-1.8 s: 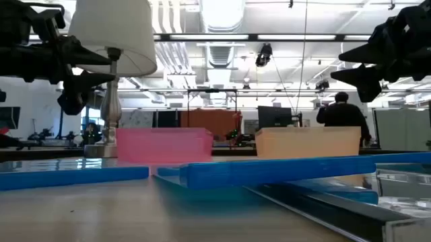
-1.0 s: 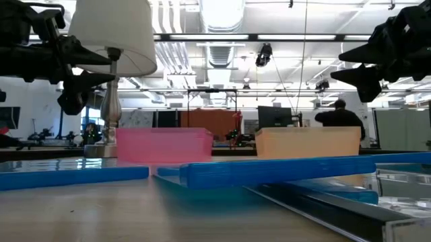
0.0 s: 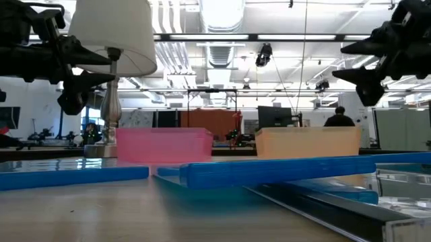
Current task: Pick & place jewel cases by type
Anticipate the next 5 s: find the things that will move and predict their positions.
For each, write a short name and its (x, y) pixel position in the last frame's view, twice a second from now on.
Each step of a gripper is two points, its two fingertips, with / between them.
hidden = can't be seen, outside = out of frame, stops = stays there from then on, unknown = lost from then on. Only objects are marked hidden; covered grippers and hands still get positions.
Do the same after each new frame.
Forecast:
blue plastic disc case: (268, 171) (268, 171) (268, 171) (268, 171) (268, 171) (268, 171) (268, 171) (269, 170) (251, 137) (233, 104) (209, 89)
blue plastic disc case: (67, 172) (67, 172) (67, 172) (67, 172) (67, 172) (67, 172) (67, 172) (67, 172) (74, 172) (80, 172) (85, 171)
robot's left gripper: (110, 85)/(109, 73) (110, 84)/(109, 72) (110, 84)/(109, 72) (113, 85)/(114, 72) (121, 42)/(120, 27) (127, 48)/(130, 29) (125, 120)/(132, 99) (166, 204)/(178, 191) (193, 193)/(205, 181) (162, 118)/(172, 106) (147, 40)/(156, 29)
robot's right gripper: (340, 52)/(333, 73) (333, 44)/(329, 68) (318, 109)/(334, 127) (303, 94)/(327, 119) (305, 112)/(334, 146) (287, 135)/(316, 175) (291, 146)/(317, 187) (280, 165)/(313, 208) (278, 144)/(295, 170) (255, 73)/(256, 75) (217, 75)/(219, 77)

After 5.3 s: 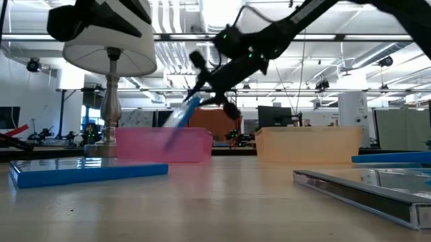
blue plastic disc case: (180, 123) (153, 159) stops
blue plastic disc case: (85, 171) (85, 171) (85, 171) (85, 171) (85, 171) (85, 171) (85, 171) (85, 171) (84, 171) (82, 171) (72, 171)
robot's left gripper: (139, 29)/(147, 18) (94, 50)/(102, 41) (84, 59)/(91, 50) (80, 72)/(88, 63) (81, 81)/(89, 70) (83, 79)/(91, 68) (89, 75)/(97, 63) (118, 87)/(125, 76) (31, 105)/(32, 92) outside outside
robot's right gripper: (182, 104)/(187, 110) (204, 111)/(220, 122) (225, 85)/(239, 100) (233, 131)/(250, 144) (236, 145)/(251, 155) (241, 152)/(257, 162) (231, 150)/(247, 161) (188, 145)/(209, 166) (164, 150)/(186, 174) (141, 168)/(164, 191) (113, 136)/(133, 168)

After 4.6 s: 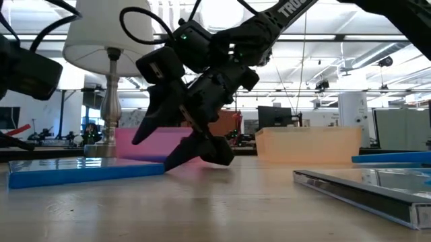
blue plastic disc case: (82, 171) (69, 171) (57, 167) (44, 127) (39, 119) (37, 123) (46, 134) (73, 155) (71, 165) (64, 168) (57, 171)
robot's left gripper: outside outside outside outside outside outside outside outside outside/(1, 175) (58, 158)/(68, 155) (4, 182)/(14, 176)
robot's right gripper: (141, 170)/(164, 192) (110, 132)/(130, 166) (102, 110)/(119, 146) (86, 25)/(90, 72) (82, 48)/(89, 92) (65, 69)/(79, 111) (80, 131)/(103, 162) (90, 133)/(114, 164) (128, 150)/(150, 168) (149, 144)/(169, 157) (154, 135)/(172, 150)

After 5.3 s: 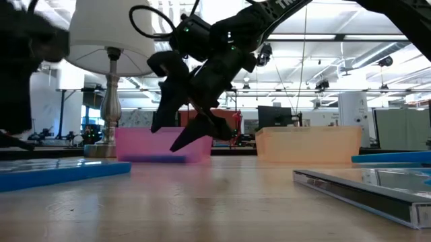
blue plastic disc case: (53, 173) (53, 173) (70, 174) (78, 175) (86, 177) (141, 165) (51, 169) (51, 169) (66, 170) (84, 170) (76, 166)
robot's left gripper: (5, 133)/(14, 130) outside outside outside/(7, 105) outside (61, 168)/(79, 163) (15, 146)/(34, 141) outside outside/(19, 184) (30, 195)/(50, 189) (32, 197)/(51, 192)
robot's right gripper: (152, 130)/(169, 147) (146, 129)/(163, 153) (154, 148)/(177, 171) (164, 153)/(183, 169) (162, 153)/(177, 170) (180, 138)/(193, 166) (175, 128)/(188, 152) (144, 127)/(161, 153) (143, 162)/(164, 185) (131, 158)/(152, 181) (126, 94)/(142, 124)

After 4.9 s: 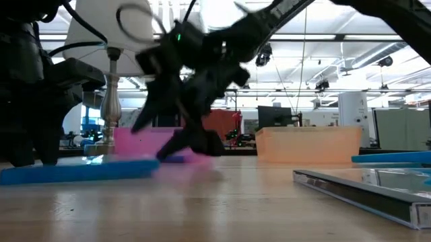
blue plastic disc case: (78, 169) (70, 151) (101, 158) (133, 165) (158, 170) (155, 160) (133, 116) (147, 145) (165, 94) (169, 106) (167, 143)
robot's left gripper: (28, 198)/(47, 193) (34, 196)/(52, 191) (51, 192)/(68, 186) (52, 190)/(69, 184) (97, 173)/(112, 166) (89, 169)/(104, 162) (94, 166)/(109, 159) (109, 148)/(123, 139) (87, 65)/(99, 53) (93, 16)/(102, 4) (87, 25)/(97, 14)
robot's right gripper: (129, 119)/(147, 146) (115, 76)/(132, 109) (99, 29)/(112, 68) (209, 131)/(225, 142) (210, 174)/(231, 186) (196, 151)/(214, 170) (145, 78)/(160, 108) (176, 122)/(179, 126) (185, 67)/(186, 70) (191, 98)/(193, 100) (188, 110)/(199, 120)

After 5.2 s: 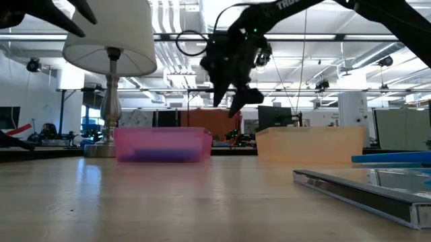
clear CD jewel case: hidden hidden hidden hidden hidden (28, 173) (28, 173) (28, 173) (29, 173) (34, 174) (42, 177)
robot's left gripper: (81, 31)/(91, 20) outside outside outside (18, 163)/(13, 163) outside outside outside outside outside outside
robot's right gripper: (214, 105)/(227, 116) (230, 82)/(227, 102) (230, 94)/(229, 115) (225, 94)/(224, 114) (224, 94)/(225, 115) (166, 72)/(182, 100) (182, 122)/(197, 143) (182, 139)/(184, 141) (109, 155)/(109, 155) (111, 165)/(111, 165) (113, 179)/(113, 179)

